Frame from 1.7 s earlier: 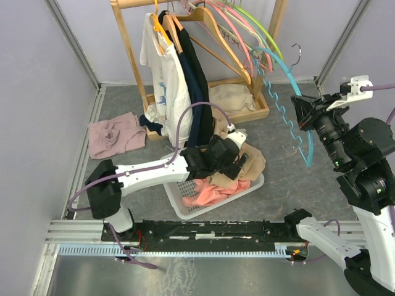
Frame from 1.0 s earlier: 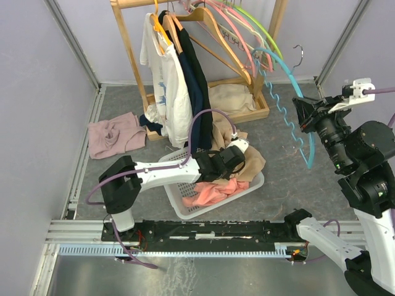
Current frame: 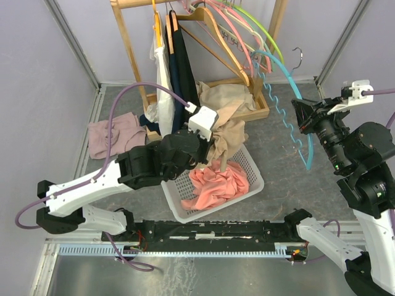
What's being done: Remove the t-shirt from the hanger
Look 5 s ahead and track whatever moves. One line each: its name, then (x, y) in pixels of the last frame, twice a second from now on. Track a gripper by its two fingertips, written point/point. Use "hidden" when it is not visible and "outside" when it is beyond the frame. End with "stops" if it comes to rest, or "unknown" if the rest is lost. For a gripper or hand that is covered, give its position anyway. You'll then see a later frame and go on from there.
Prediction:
tan t-shirt: (223, 136) (214, 117) (211, 112) (220, 137) (222, 161) (219, 173) (219, 173) (223, 168) stops
black printed t-shirt: (185, 74) (184, 75) (184, 75) (187, 76) (192, 78) (194, 80) (194, 81) (197, 79) stops
white laundry basket: (210, 179) (210, 179) (210, 179) (210, 179) (210, 179) (210, 179) (213, 177) (219, 172) (224, 170) stops
coral pink garment: (217, 184) (217, 184) (217, 184) (217, 184) (217, 184) (217, 185) (217, 184) (223, 180) (227, 176) stops
robot's left gripper: (212, 138)/(212, 138) (199, 118)/(199, 118) (192, 101)/(193, 101) (213, 131)/(213, 131) (211, 164)/(211, 164) (213, 178)/(213, 178) (212, 182)/(213, 182) (226, 175)/(226, 175) (215, 166)/(228, 172) (213, 147)/(226, 153) (201, 137)/(215, 142)
robot's right gripper: (296, 97)/(297, 97) (293, 97)/(295, 96) (292, 96)/(293, 96) (291, 96)/(293, 96) (291, 97)/(292, 97) (290, 98)/(291, 97) (289, 100)/(291, 100) (288, 101)/(289, 100) (288, 101)/(290, 101) (291, 104)/(292, 103) (288, 101)/(290, 100)

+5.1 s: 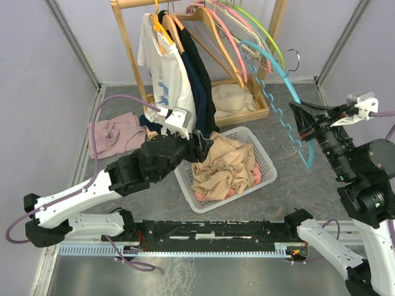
blue plastic hanger: (281, 97) (273, 85) (241, 71) (221, 43) (208, 30) (205, 31) (203, 33) stops
robot's left gripper: (198, 136)/(212, 140) (186, 132)/(201, 136) (175, 128)/(194, 132) (176, 128)/(197, 132) (174, 128)/(195, 131) (172, 127)/(193, 129) (171, 126)/(192, 129) (171, 126)/(194, 130) (167, 127)/(192, 131) stops
robot's right gripper: (292, 100)/(294, 99) (287, 90)/(288, 89) (251, 71)/(253, 70) (227, 43)/(229, 43) (207, 30)/(208, 29) (203, 28)/(204, 27) (208, 31)/(219, 26) (195, 37)/(207, 30) (182, 52)/(194, 45) (184, 48)/(197, 42) (189, 46)/(201, 40)

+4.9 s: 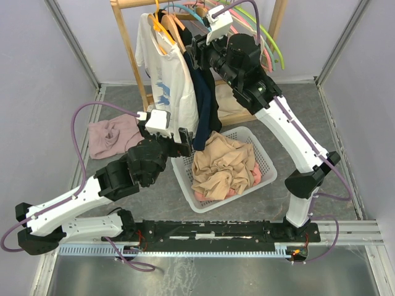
black printed t-shirt: (200, 77) (200, 77) (202, 76) (202, 75) (202, 70) (210, 69) (227, 77) (246, 88) (252, 101) (249, 108) (249, 109)
orange wavy hanger: (183, 36) (183, 36) (185, 35) (186, 35) (187, 29) (199, 32) (223, 42) (250, 53) (255, 65) (249, 72) (249, 73)
robot's left gripper: (166, 128)/(191, 132) (165, 128)/(190, 132) (164, 128)/(189, 132) (164, 129)/(189, 132) (167, 127)/(192, 131) (172, 123)/(198, 127) (177, 105)/(204, 110) (193, 74)/(223, 81) (213, 52)/(244, 60) (207, 49)/(235, 55) (224, 50)/(224, 50)
robot's right gripper: (189, 46)/(201, 40) (188, 42)/(199, 37) (192, 43)/(198, 41) (194, 42)/(195, 41) (196, 35)/(198, 34) (212, 40)/(214, 39) (243, 63)/(245, 62) (285, 78)/(287, 77) (278, 94)/(280, 93) (276, 98)/(278, 97) (274, 99)/(276, 98)

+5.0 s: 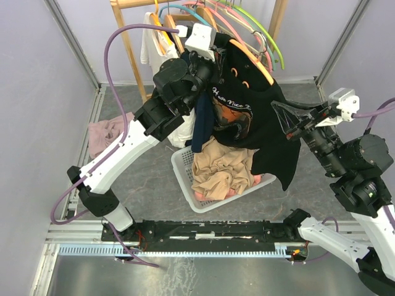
black printed t-shirt: (249, 109) (244, 111) (243, 111) (243, 112) (243, 113) (242, 114) (237, 112) (233, 109) (231, 108) (230, 108) (228, 107)
orange wavy hanger: (249, 73) (245, 77) (243, 78) (242, 79) (241, 80) (239, 81) (230, 74) (227, 73) (226, 73) (228, 73) (228, 75)
robot's left gripper: (226, 50)/(226, 50) (248, 67)/(248, 67) (226, 62)/(243, 74) (236, 54)/(252, 67) (245, 55)/(251, 59) (247, 57)/(247, 57) (232, 49)/(232, 49) (224, 38)/(224, 38) (221, 33)/(221, 33) (218, 29)/(218, 29) (219, 33)/(219, 33)
robot's right gripper: (274, 99)/(275, 98) (263, 94)/(265, 94) (262, 96)/(263, 95) (261, 97)/(262, 96) (260, 98)/(262, 98) (256, 101)/(264, 97) (263, 110)/(280, 101) (264, 123)/(279, 114) (267, 131)/(268, 130) (266, 142)/(266, 142) (260, 147)/(260, 147)

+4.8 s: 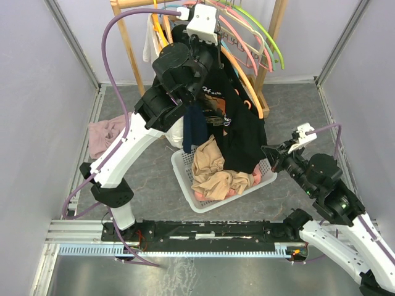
black printed t-shirt: (228, 107) (226, 106) (224, 108) (223, 110) (223, 114) (224, 116) (224, 116) (224, 116) (226, 115) (228, 113) (230, 113)
orange wavy hanger: (228, 75) (229, 77) (227, 82) (225, 89) (228, 100) (236, 101) (239, 101) (241, 101) (244, 101) (249, 103) (253, 105)
robot's left gripper: (219, 32)/(219, 32) (219, 33)/(219, 33) (218, 32)/(218, 32) (219, 49)/(219, 49) (228, 62)/(228, 62) (238, 68)/(238, 68) (241, 66)/(241, 66) (236, 65)/(249, 69) (210, 76)/(231, 86) (226, 83)/(244, 94) (237, 83)/(237, 83)
robot's right gripper: (263, 146)/(263, 146) (258, 147)/(258, 147) (254, 149)/(257, 148) (260, 128)/(274, 124) (263, 97)/(279, 90) (241, 95)/(255, 87) (241, 100)/(250, 95) (248, 99)/(250, 98) (252, 99)/(253, 98) (257, 101)/(258, 100) (261, 103)/(263, 102)

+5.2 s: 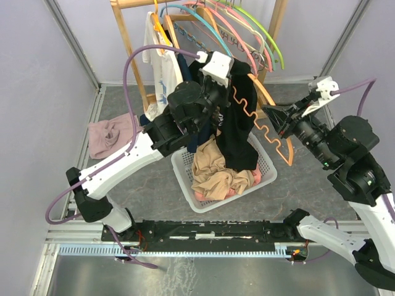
black printed t-shirt: (231, 113) (230, 108) (229, 107) (229, 111) (210, 114) (216, 151) (221, 164) (222, 164) (222, 162) (225, 156) (237, 139)
orange wavy hanger: (256, 107) (281, 109) (299, 108) (307, 101) (307, 99) (305, 100) (295, 104) (286, 104) (287, 103) (290, 103) (294, 103)
robot's left gripper: (232, 74)/(232, 74) (220, 46)/(220, 46) (225, 55)/(225, 55) (230, 62)/(230, 62) (217, 49)/(217, 49) (237, 114)/(237, 114) (221, 140)/(236, 148) (212, 148)/(232, 157) (220, 153)/(229, 157) (231, 145)/(231, 145) (246, 109)/(246, 109)
robot's right gripper: (265, 104)/(266, 104) (293, 117)/(295, 116) (315, 119)/(317, 119) (317, 109)/(319, 109) (318, 108)/(319, 107) (315, 108)/(317, 107) (303, 108)/(305, 107) (293, 106)/(295, 105) (293, 106)/(295, 105) (300, 108)/(301, 107) (302, 108)/(304, 108)

